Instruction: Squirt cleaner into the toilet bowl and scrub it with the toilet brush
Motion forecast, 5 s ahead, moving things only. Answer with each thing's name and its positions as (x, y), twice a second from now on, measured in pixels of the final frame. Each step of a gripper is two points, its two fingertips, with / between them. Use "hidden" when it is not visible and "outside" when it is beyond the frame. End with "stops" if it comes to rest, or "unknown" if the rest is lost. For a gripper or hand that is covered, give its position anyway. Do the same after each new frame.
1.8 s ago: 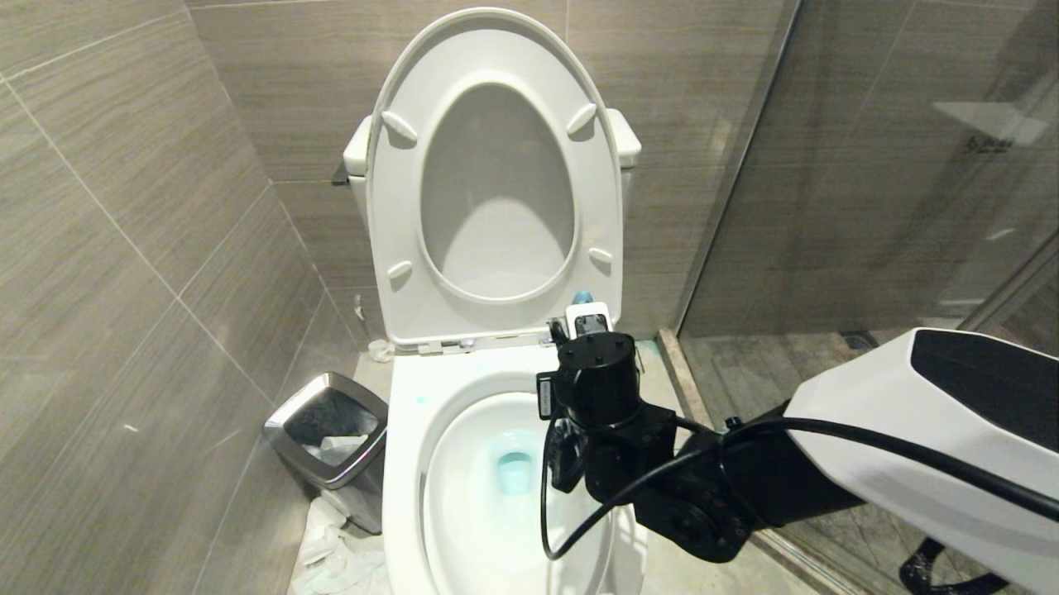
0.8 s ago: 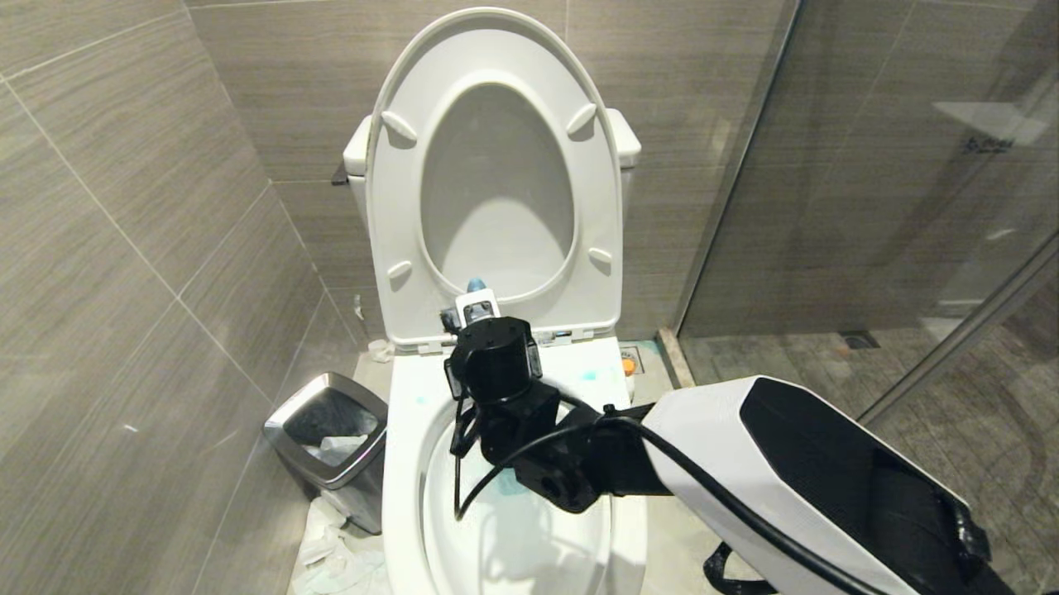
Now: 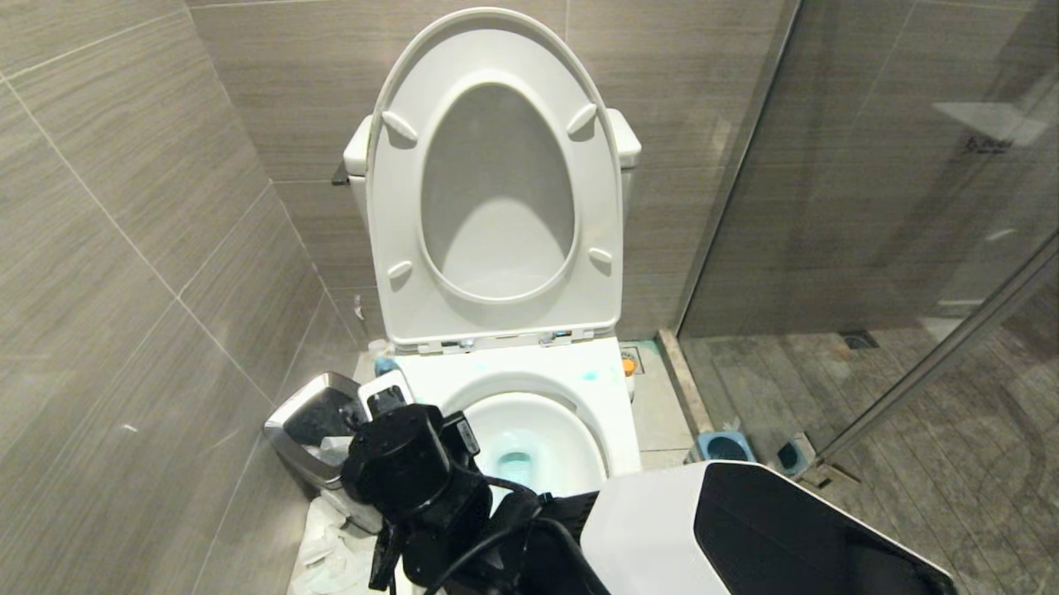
blue toilet brush: (427, 438) (453, 495) (525, 496) (576, 459) (555, 422) (522, 410) (503, 416) (501, 426) (503, 426) (505, 423) (507, 406)
robot's right gripper: (411, 417)/(422, 412) (440, 488)/(454, 481) (533, 506)/(547, 499) (586, 427)/(600, 424) (553, 377)/(566, 375) (524, 374)/(535, 372) (499, 383)/(509, 382) (499, 399)/(508, 397) (497, 378)/(507, 376) (505, 400)/(514, 398) (504, 369)/(514, 367)

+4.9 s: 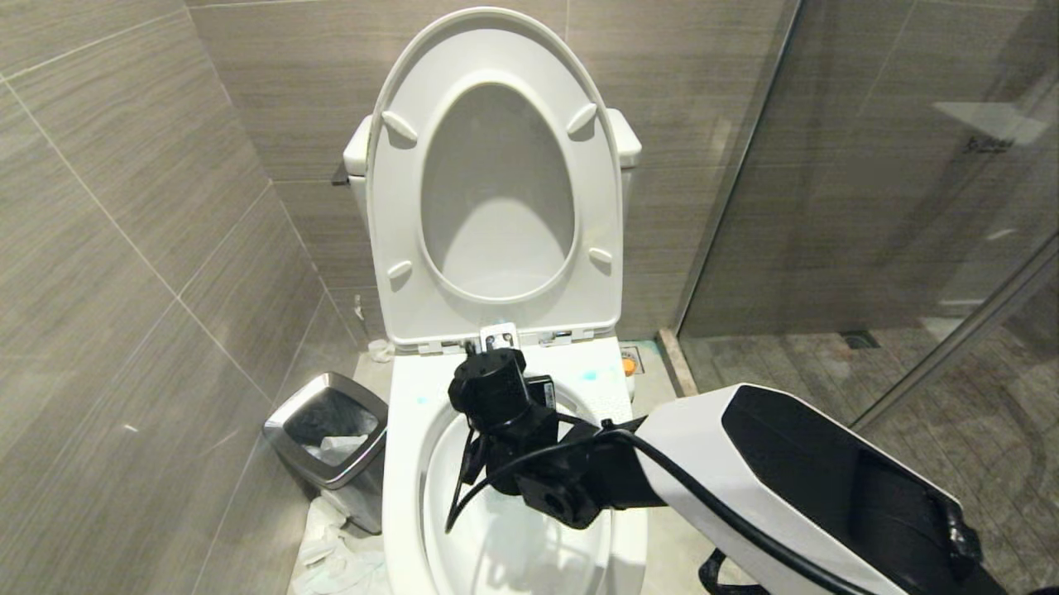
blue toilet brush: (506, 407) (508, 403) (557, 364) (610, 321) (668, 284) (762, 283) (783, 336) (772, 381) (758, 392) (747, 403) (748, 410)
robot's right gripper: (504, 371)/(514, 370) (501, 362)/(513, 361) (500, 327)/(514, 327) (557, 282)/(571, 282) (680, 239)/(695, 240) (779, 245)/(793, 246) (801, 298)/(814, 300) (781, 347)/(792, 349) (765, 361)/(774, 363) (750, 366)/(760, 367) (765, 382)/(774, 383)

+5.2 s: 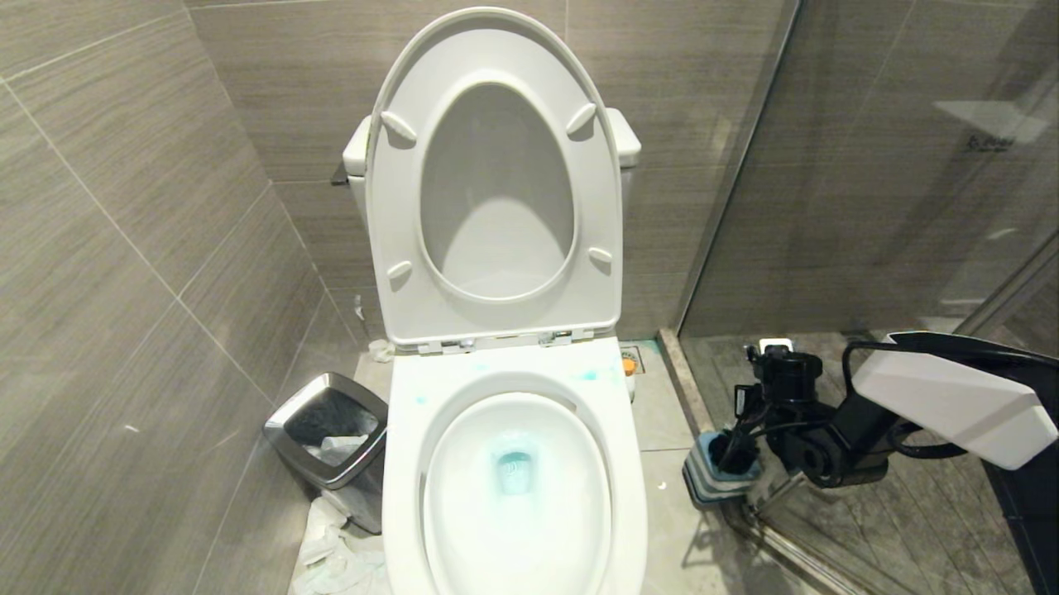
robot's right gripper: (768, 390)/(777, 391) (769, 409)/(778, 409) (767, 410)/(787, 408) (753, 408)/(802, 403) (762, 426)/(827, 416) (788, 388)/(873, 378) (860, 380)/(930, 371) (1009, 385)/(1012, 385) outside outside outside

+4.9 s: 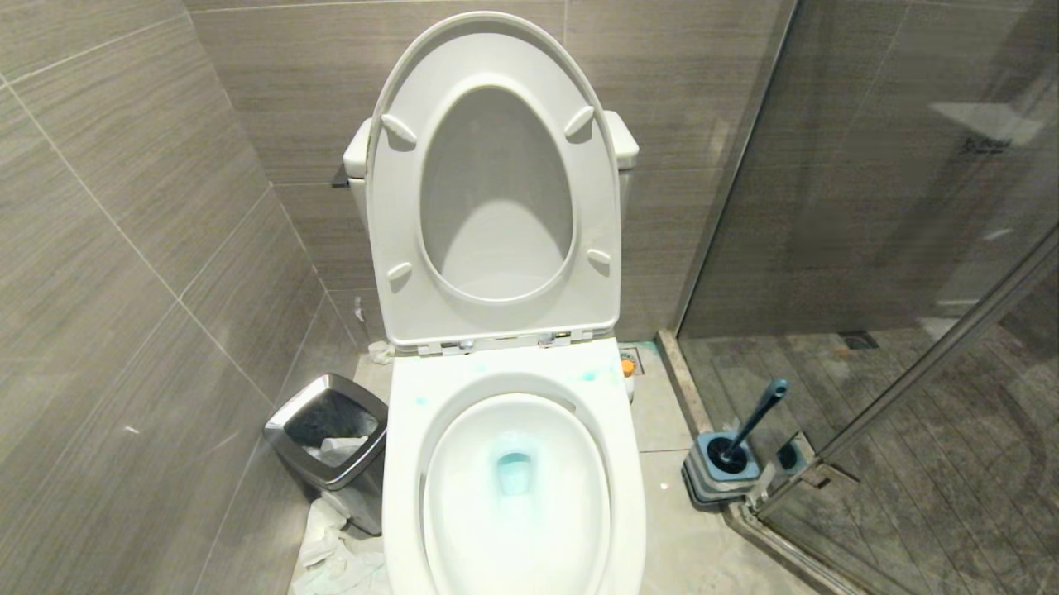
robot's left gripper: outside outside outside outside outside outside (173, 34)/(175, 34) (259, 92)/(260, 92) (295, 123)/(297, 123) (323, 130)/(324, 130) (333, 149)/(335, 149)

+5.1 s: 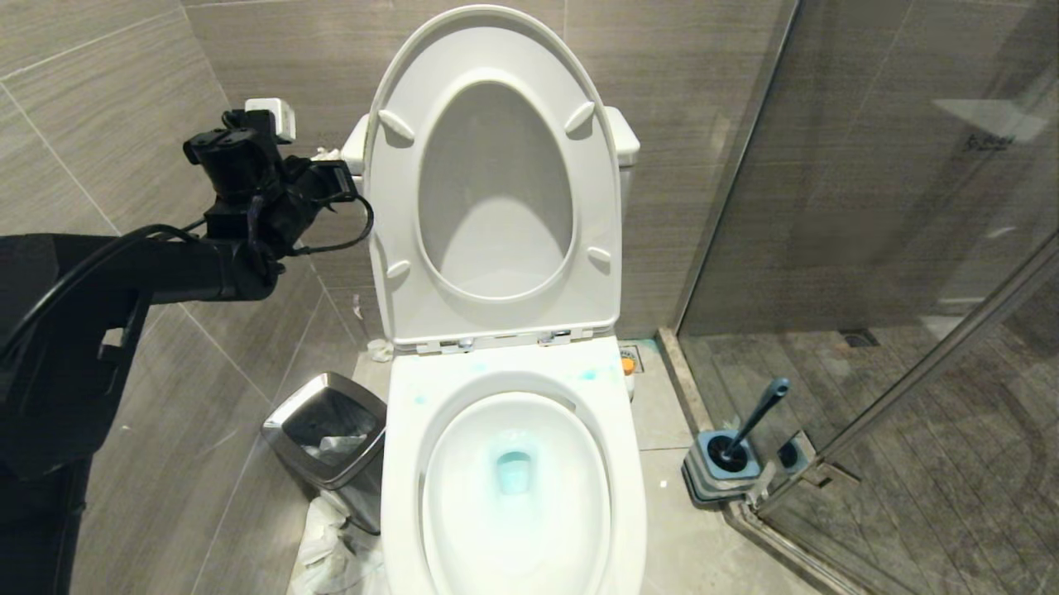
robot's left gripper: (333, 152)/(334, 152) (335, 185)/(337, 185) (354, 205)/(356, 205) (364, 213)/(366, 213) (360, 204)/(362, 204) (325, 149)/(327, 149) (248, 45)/(250, 45) (263, 30)/(264, 29) (308, 80)/(310, 80) (348, 108)/(349, 109) (362, 116)/(363, 117)

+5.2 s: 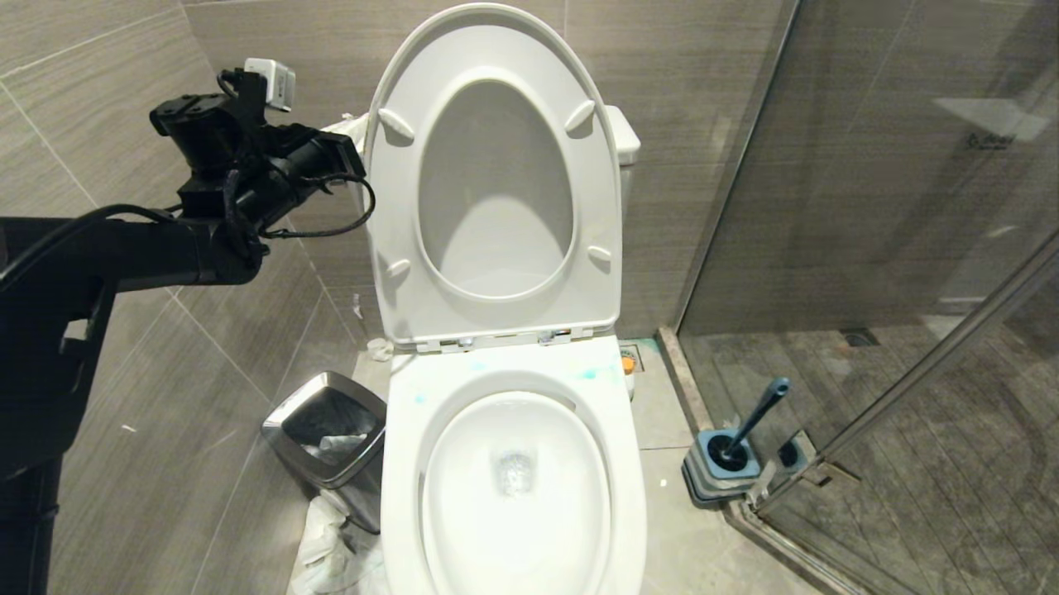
blue toilet brush: (748, 425) (748, 425) (748, 425) (748, 425) (748, 425) (748, 425) (747, 427) (740, 443) (735, 456) stops
white toilet seat: (495, 187) (495, 187) (497, 199) (501, 257) (503, 311) (505, 338) (507, 358) (510, 376) (513, 393) (513, 405) (513, 412)
white toilet lid: (495, 175) (495, 175) (496, 185) (501, 242) (501, 281) (502, 297) (503, 310) (506, 328) (508, 345) (509, 352) (510, 357)
chrome flush lever: hidden hidden hidden (339, 177) (339, 177) (339, 177) (341, 180) (356, 205) (369, 227) stops
robot's left gripper: (366, 119)/(368, 120) (381, 132)/(382, 132) (391, 148)/(392, 149) (391, 250)/(392, 250) (349, 284)/(350, 284) (300, 310)/(302, 309) (238, 319)/(240, 319) (233, 317)/(235, 316) (246, 317)/(247, 316) (296, 305)/(298, 305) (378, 264)/(379, 264)

